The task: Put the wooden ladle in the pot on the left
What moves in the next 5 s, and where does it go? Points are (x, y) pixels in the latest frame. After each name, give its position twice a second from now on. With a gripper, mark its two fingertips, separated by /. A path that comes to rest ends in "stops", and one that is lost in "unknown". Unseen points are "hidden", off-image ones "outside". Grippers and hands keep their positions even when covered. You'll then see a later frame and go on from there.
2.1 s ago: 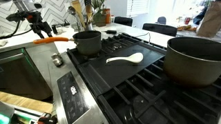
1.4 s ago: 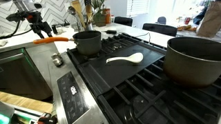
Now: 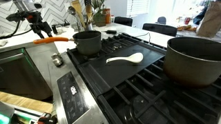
gripper: (52, 39)/(44, 39) (52, 39)/(44, 39) (52, 39)/(44, 39) (53, 36)/(47, 36) (62, 34)/(60, 32) (63, 36)/(64, 33) (62, 36)/(64, 33) (64, 39)/(68, 35) (66, 40)/(71, 36) (69, 40)/(74, 36) (72, 41)/(76, 38)

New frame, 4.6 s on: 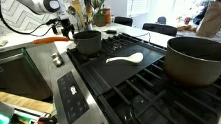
wooden ladle: (81, 41) (81, 41) (81, 41) (80, 41) (79, 40) (78, 40) (76, 39) (75, 39) (76, 40) (76, 41) (77, 42)
gripper: (70, 40)/(74, 36) (73, 42)/(76, 39) (74, 42)/(76, 40) (74, 42)/(75, 41) (70, 41)/(72, 40) (68, 35)/(70, 34) (66, 31)/(68, 30) (65, 32)/(67, 31) (65, 38)/(67, 38) (66, 42)/(68, 41) (67, 43)/(69, 42)

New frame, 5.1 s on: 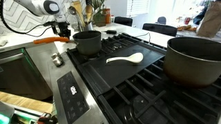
wooden ladle: (77, 42) (77, 42) (77, 42) (77, 42) (77, 42) (77, 42) (76, 40) (75, 37) (73, 33) (73, 30) (73, 26)
gripper: (67, 43)/(69, 41) (65, 42)/(71, 40) (64, 42)/(70, 39) (64, 42)/(69, 39) (66, 42)/(69, 40) (67, 41)/(68, 40) (66, 36)/(68, 35) (64, 31)/(66, 30) (64, 24)/(66, 23) (64, 19)/(67, 17) (64, 15)/(66, 14)

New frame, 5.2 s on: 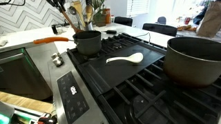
wooden ladle: (73, 24) (71, 17) (70, 12) (72, 14) (74, 22) (77, 28) (81, 34) stops
gripper: (62, 12)/(65, 11) (58, 3)/(61, 2) outside outside (61, 5)/(65, 5) (68, 15)/(72, 14) (73, 22)/(76, 21) (71, 24)/(77, 22) (62, 19)/(73, 16) (50, 16)/(59, 14) (47, 22)/(53, 21)

